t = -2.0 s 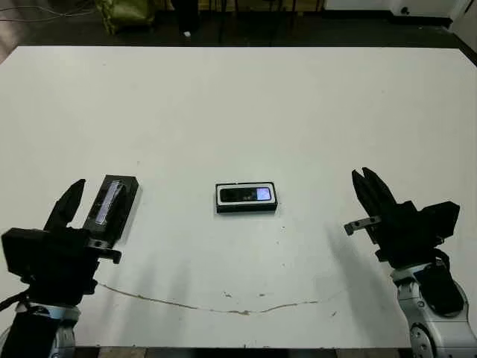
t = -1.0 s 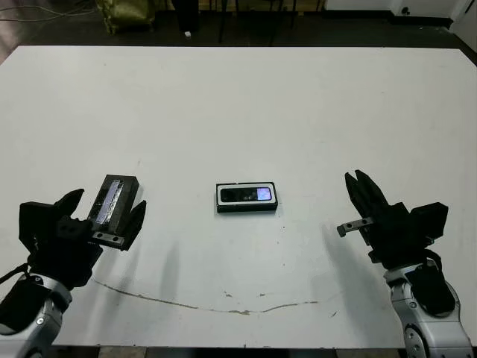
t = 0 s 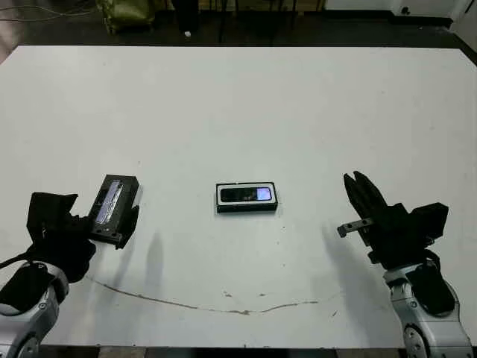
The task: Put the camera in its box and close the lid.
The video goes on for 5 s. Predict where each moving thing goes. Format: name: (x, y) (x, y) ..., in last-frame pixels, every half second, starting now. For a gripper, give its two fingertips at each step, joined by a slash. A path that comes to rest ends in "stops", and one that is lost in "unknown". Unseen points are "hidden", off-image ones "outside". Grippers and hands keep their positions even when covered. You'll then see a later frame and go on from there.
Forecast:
black box lid: (111, 207) (111, 207) (111, 207) (111, 207) (111, 207) (113, 204) (129, 181) (154, 147) (192, 153) (211, 159) (217, 166)
left gripper: (77, 195)/(138, 206) (87, 205)/(143, 220) (88, 210)/(144, 223) (88, 216)/(144, 225) (88, 220)/(133, 222) (89, 221)/(128, 219) (100, 196)/(139, 203) (120, 157)/(157, 179) (161, 147)/(185, 178) (181, 148)/(200, 182) (188, 155)/(205, 188)

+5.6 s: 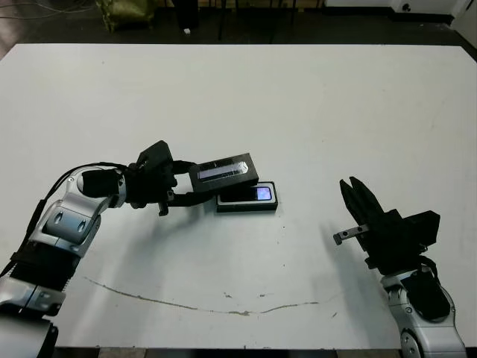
black box lid: (224, 174) (231, 180) (239, 187) (244, 191) (237, 190) (234, 191) (237, 191) (242, 191) (247, 192) (252, 193) (254, 194)
left gripper: (196, 164)/(212, 196) (204, 168)/(218, 201) (213, 173)/(223, 206) (218, 175)/(227, 210) (213, 178)/(223, 211) (210, 180)/(220, 213) (213, 180)/(224, 213) (218, 179)/(228, 212) (223, 179)/(232, 212) (228, 179)/(236, 212) (231, 179)/(238, 212)

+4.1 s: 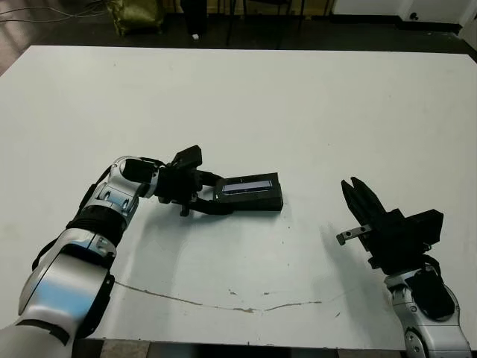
left gripper: (224, 179)/(233, 212) (229, 179)/(237, 212) (231, 179)/(238, 212) (233, 178)/(233, 214) (238, 178)/(233, 224) (237, 175)/(234, 224) (235, 167)/(241, 215) (242, 178)/(241, 228) (241, 161)/(252, 208) (241, 143)/(263, 187) (229, 146)/(250, 162)

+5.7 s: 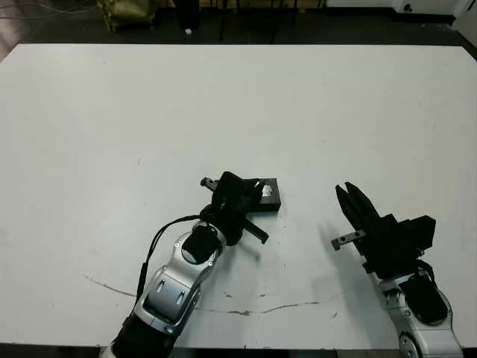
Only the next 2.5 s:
left gripper: (259, 179)/(265, 183) (258, 181)/(264, 184) (238, 175)/(245, 178) (164, 146)/(172, 147) (85, 145)/(94, 145) (92, 151)/(101, 150)
right gripper: (336, 186)/(346, 182) (335, 186)/(344, 182) (335, 186)/(344, 183) (337, 185)/(347, 182) (344, 180)/(354, 177) (356, 169)/(366, 167)

